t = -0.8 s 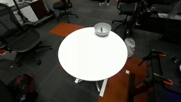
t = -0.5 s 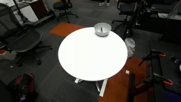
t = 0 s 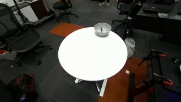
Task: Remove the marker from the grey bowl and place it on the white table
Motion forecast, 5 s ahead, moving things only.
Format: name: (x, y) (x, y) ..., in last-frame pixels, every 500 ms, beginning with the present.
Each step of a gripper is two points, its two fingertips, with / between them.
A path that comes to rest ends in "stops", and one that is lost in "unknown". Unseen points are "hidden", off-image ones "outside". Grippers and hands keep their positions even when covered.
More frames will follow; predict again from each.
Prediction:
green marker: (102, 30) (102, 30) (102, 30) (102, 30) (102, 30) (102, 30) (102, 30) (102, 30) (102, 30) (101, 28) (100, 24)
gripper: (130, 11)/(126, 20) (122, 7)/(114, 13) (114, 13)/(105, 15) (109, 19)/(100, 20) (108, 23)/(99, 24) (107, 26)/(98, 27) (107, 28)/(98, 29) (106, 30)/(99, 31) (103, 31)/(101, 32) (102, 30)/(100, 30) (100, 22)/(98, 22)

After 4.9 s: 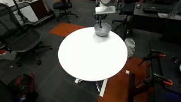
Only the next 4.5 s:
green marker: (100, 24) (98, 23) (95, 21) (93, 24) (90, 28) (90, 32) (90, 35) stops
gripper: (100, 23)/(99, 23) (97, 19)/(95, 19) (94, 19)/(92, 19) (92, 22)/(90, 22) (89, 27)/(88, 28) (89, 31)/(87, 32) (89, 34)/(88, 35) (90, 31)/(85, 34) (89, 24)/(82, 28) (90, 17)/(82, 21)

